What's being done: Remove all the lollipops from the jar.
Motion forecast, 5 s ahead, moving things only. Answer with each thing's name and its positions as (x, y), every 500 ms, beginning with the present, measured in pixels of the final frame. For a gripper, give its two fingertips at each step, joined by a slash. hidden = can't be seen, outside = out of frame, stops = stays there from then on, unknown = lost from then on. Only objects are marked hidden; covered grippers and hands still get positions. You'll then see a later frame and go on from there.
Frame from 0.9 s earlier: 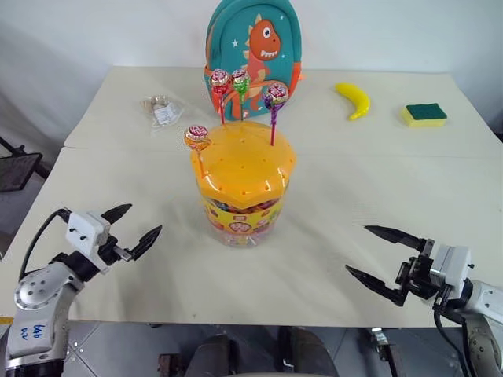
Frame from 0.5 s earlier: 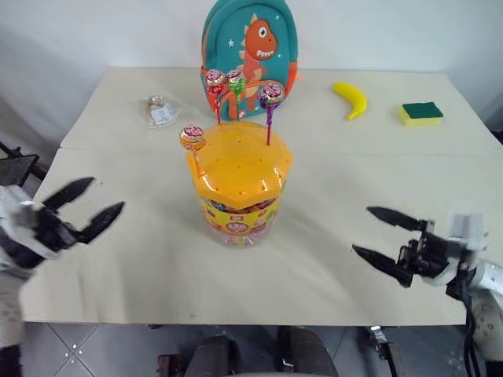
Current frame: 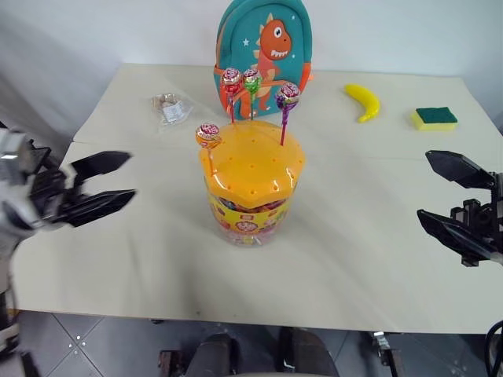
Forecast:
orange lollipop: (208, 142) (185, 135) (163, 129) (102, 210) (86, 257) (111, 248) (125, 240) (124, 240) (114, 246) (118, 242) (117, 243)
red lollipop: (231, 87) (226, 89) (222, 91) (227, 92) (223, 92) (230, 92) (235, 91) (232, 88) (136, 54) (67, 205) (63, 243)
purple lollipop: (287, 104) (278, 111) (268, 117) (275, 119) (271, 117) (279, 115) (286, 114) (285, 116) (273, 116) (284, 114) (282, 113)
candy jar with yellow lid: (251, 182) (245, 184) (239, 186) (241, 187) (237, 188) (243, 188) (247, 187) (246, 187) (235, 188) (243, 187) (242, 187)
left gripper: (131, 155)/(137, 191) (150, 141)/(154, 162) (168, 127)/(172, 134) (114, 207)/(117, 209) (84, 255)/(92, 259) (103, 170)/(117, 191) (191, 93)/(206, 121) (245, 98)/(251, 108) (158, 65)/(160, 69) (82, 211)/(83, 213) (55, 215)/(66, 229)
right gripper: (425, 153)/(417, 211) (407, 162)/(402, 223) (388, 172)/(388, 235) (383, 176)/(384, 235) (380, 185)/(381, 241) (395, 174)/(390, 230) (418, 152)/(404, 210) (428, 148)/(410, 207) (422, 145)/(405, 202) (377, 153)/(368, 204) (348, 144)/(344, 195)

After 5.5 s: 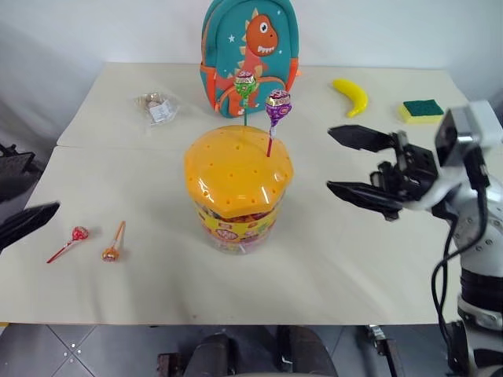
orange lollipop: (114, 245) (113, 246) (113, 246) (116, 244) (116, 243) (110, 247) (104, 250) (103, 251) (103, 251) (108, 248) (105, 251)
red lollipop: (72, 240) (70, 242) (70, 242) (74, 239) (75, 238) (68, 242) (61, 246) (60, 247) (60, 247) (65, 244) (62, 247)
purple lollipop: (277, 113) (273, 113) (329, 102) (386, 157) (391, 216) (386, 214) (381, 211) (379, 211) (378, 211) (384, 213) (379, 210)
green lollipop: (245, 90) (244, 91) (246, 91) (250, 91) (249, 90) (240, 89) (230, 87) (230, 89) (232, 90) (339, 35) (439, 203)
candy jar with yellow lid: (238, 188) (237, 188) (238, 188) (241, 188) (241, 187) (234, 188) (227, 188) (226, 188) (226, 189) (231, 188) (223, 188)
left gripper: (39, 175)/(61, 203) (100, 148)/(112, 189) (141, 158)/(148, 204) (158, 170)/(162, 217) (156, 169)/(161, 214) (140, 159)/(149, 200) (124, 148)/(138, 186) (124, 146)/(139, 185) (125, 145)/(140, 183) (145, 149)/(156, 192) (170, 186)/(169, 239)
right gripper: (328, 131)/(326, 184) (276, 130)/(275, 159) (314, 126)/(313, 135) (381, 174)/(380, 177) (381, 206)/(372, 213) (309, 160)/(303, 165) (237, 114)/(235, 118) (233, 106)/(226, 116) (228, 108)/(224, 113) (326, 47)/(324, 51) (440, 209)/(438, 211)

